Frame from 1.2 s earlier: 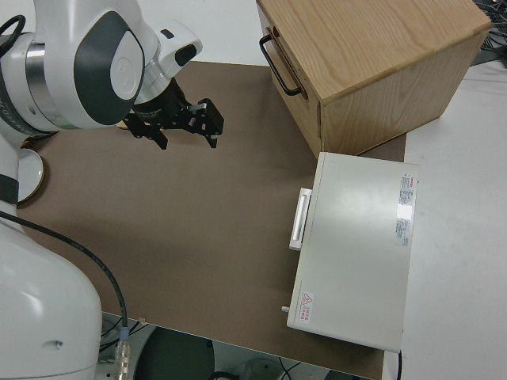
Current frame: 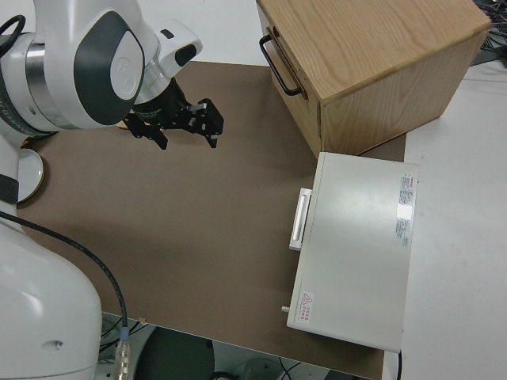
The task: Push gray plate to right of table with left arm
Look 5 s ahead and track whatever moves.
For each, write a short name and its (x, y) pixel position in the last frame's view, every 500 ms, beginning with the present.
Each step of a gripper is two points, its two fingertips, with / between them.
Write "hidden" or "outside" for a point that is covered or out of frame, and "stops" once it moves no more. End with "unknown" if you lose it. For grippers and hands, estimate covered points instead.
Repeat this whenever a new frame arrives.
gray plate: (14, 177) (14, 177) (14, 177) (14, 177) (14, 177) (14, 177) (14, 177) (15, 177) (17, 177) (23, 179) (32, 184)

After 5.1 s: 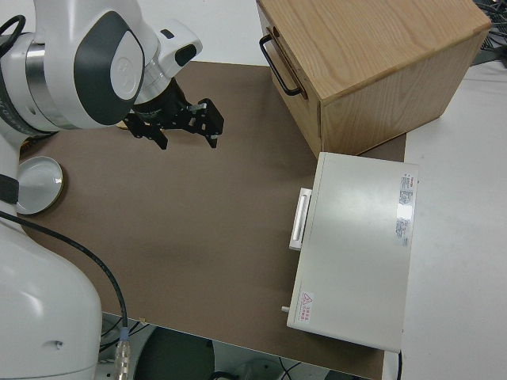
gray plate: (34, 185) (66, 196) (91, 201) (114, 205) (136, 209) (153, 209) (168, 210) stops
left gripper: (12, 182)/(10, 186) (44, 193)/(41, 197) (67, 201)/(65, 205) (89, 207)/(88, 211) (111, 213)/(109, 217) (127, 214)/(126, 218) (142, 215)/(138, 219) (142, 210)/(125, 216) (134, 203)/(106, 209) (79, 173)/(51, 175) outside

